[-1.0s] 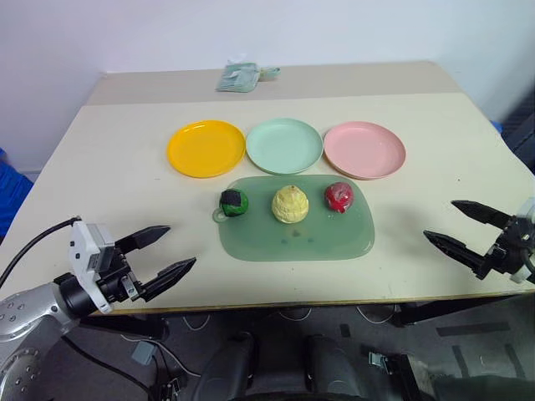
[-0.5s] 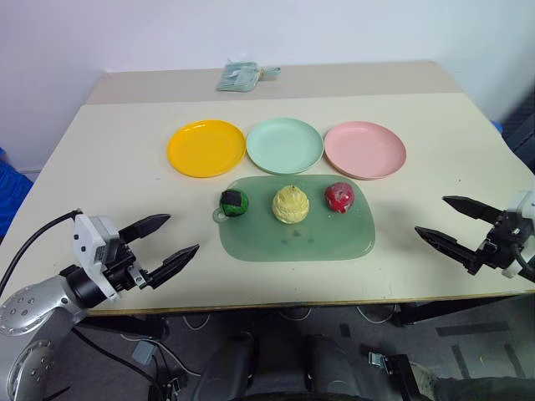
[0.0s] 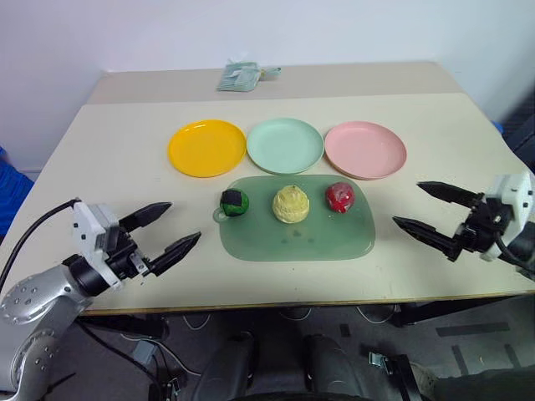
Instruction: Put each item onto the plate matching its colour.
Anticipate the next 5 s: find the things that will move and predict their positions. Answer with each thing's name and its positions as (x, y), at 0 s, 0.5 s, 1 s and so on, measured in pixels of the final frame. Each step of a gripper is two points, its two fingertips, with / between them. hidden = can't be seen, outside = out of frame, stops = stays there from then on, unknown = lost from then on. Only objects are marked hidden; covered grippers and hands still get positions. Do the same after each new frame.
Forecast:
small green fruit with black patch: (234, 202) (234, 202) (234, 202) (234, 202) (241, 164) (255, 113) (259, 134) (260, 149) (260, 149) (264, 148) (264, 148)
yellow pear: (290, 204) (290, 204) (290, 204) (290, 204) (290, 204) (288, 203) (288, 203) (288, 203) (288, 203) (291, 203) (286, 187)
left gripper: (172, 203)/(201, 233) (197, 184)/(230, 197) (209, 188)/(240, 199) (219, 191)/(250, 202) (228, 158)/(251, 165) (243, 109)/(262, 113) (248, 129)/(267, 133) (257, 119)/(291, 123) (269, 146)/(288, 171) (278, 168)/(294, 199) (277, 166)/(294, 192)
right gripper: (416, 184)/(392, 218) (349, 176)/(338, 220) (331, 171)/(322, 213) (321, 158)/(310, 198) (319, 148)/(305, 188) (338, 117)/(310, 146) (348, 119)/(314, 138) (354, 121)/(319, 139) (374, 164)/(344, 191) (403, 193)/(376, 225) (401, 194)/(374, 227)

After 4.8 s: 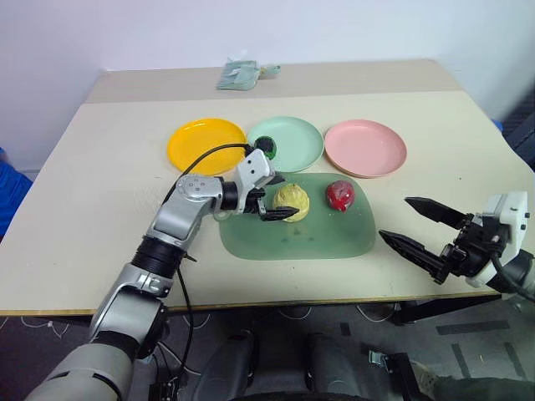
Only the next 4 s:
yellow pear: (291, 203) (278, 164) (247, 156) (216, 149) (191, 143) stops
red pomegranate: (339, 195) (339, 195) (337, 194) (335, 194) (333, 194) (332, 192) (335, 177) (364, 125) (355, 152)
left gripper: (285, 179)/(300, 211) (266, 148)/(286, 165) (234, 139)/(261, 149) (203, 129)/(236, 134) (184, 129)/(221, 137) (196, 165)/(224, 192) (207, 190)/(229, 231) (213, 175)/(242, 209) (209, 180)/(237, 217)
right gripper: (405, 199)/(379, 231) (395, 188)/(368, 221) (370, 170)/(344, 203) (346, 152)/(319, 184) (327, 144)/(301, 175) (333, 164)/(309, 187) (343, 167)/(319, 183) (369, 119)/(347, 129) (363, 116)/(337, 129)

